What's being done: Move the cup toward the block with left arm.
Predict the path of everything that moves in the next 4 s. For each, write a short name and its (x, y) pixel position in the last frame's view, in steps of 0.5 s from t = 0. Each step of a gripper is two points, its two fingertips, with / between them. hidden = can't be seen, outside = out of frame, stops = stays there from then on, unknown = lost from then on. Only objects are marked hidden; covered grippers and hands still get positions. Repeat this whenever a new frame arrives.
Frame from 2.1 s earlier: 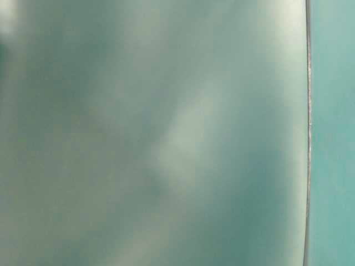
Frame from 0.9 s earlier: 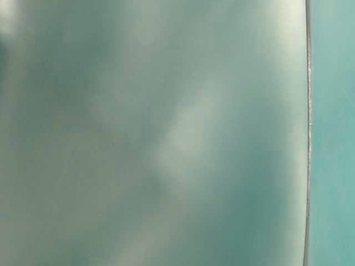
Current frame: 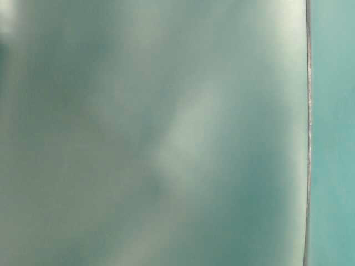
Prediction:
yellow plastic cup: hidden hidden hidden hidden (317, 127) (314, 107) (309, 82) (301, 68) (298, 61)
black robot gripper: outside outside outside outside (344, 109)/(325, 118) (341, 88)/(323, 99) (332, 60)/(315, 74) (322, 46)/(306, 61) (318, 38)/(303, 54)

